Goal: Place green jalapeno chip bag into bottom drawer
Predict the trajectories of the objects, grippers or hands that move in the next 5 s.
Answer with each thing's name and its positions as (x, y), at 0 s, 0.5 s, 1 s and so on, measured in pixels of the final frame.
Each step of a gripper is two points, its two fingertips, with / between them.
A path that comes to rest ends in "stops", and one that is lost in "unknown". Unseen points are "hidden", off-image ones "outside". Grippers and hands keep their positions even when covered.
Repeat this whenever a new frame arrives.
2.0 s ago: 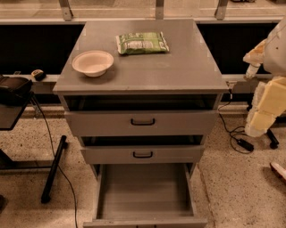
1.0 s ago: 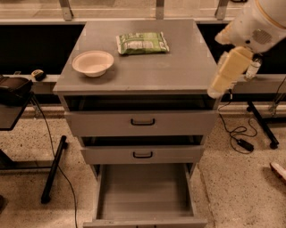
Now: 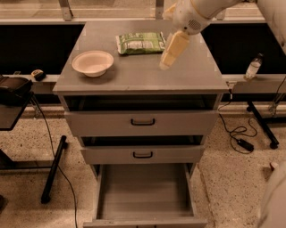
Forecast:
robot gripper: (164, 67)/(164, 16) (165, 65)/(169, 12) (165, 61)/(162, 8) (167, 55)/(166, 3) (162, 55)/(161, 11) (156, 55)/(156, 27) (152, 56)/(154, 34) (153, 55)/(154, 37) (154, 51)/(155, 45) (155, 49)/(156, 43) (158, 45)/(159, 40)

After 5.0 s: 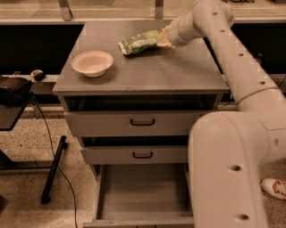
green jalapeno chip bag: (144, 42) (163, 41) (187, 33) (175, 30) (172, 39) (174, 91) (196, 132) (154, 124) (130, 147) (131, 158) (132, 169)
robot gripper: (158, 45)/(159, 40) (169, 24)/(170, 19) (189, 4)/(190, 0) (189, 9)/(190, 5) (189, 18)/(190, 14) (198, 65)/(199, 57) (205, 90)/(204, 81) (177, 100)/(176, 92) (152, 127)/(151, 121) (152, 141)/(151, 136) (152, 155)/(151, 151)

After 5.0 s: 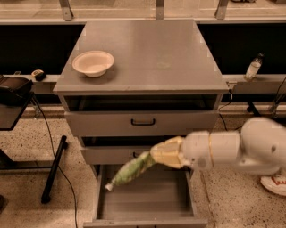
green jalapeno chip bag: (132, 169) (135, 180) (139, 190) (142, 194) (147, 185) (149, 180) (147, 185) (143, 185) (142, 187) (141, 189) (142, 196)
robot gripper: (152, 155)/(151, 151) (154, 169)/(154, 164) (156, 182)/(156, 178) (159, 189)/(159, 185) (161, 182)/(162, 179) (162, 178)/(163, 175) (159, 182)/(160, 179) (156, 182)/(157, 179) (154, 184)/(155, 181) (152, 186)/(153, 183) (150, 190)/(156, 180)

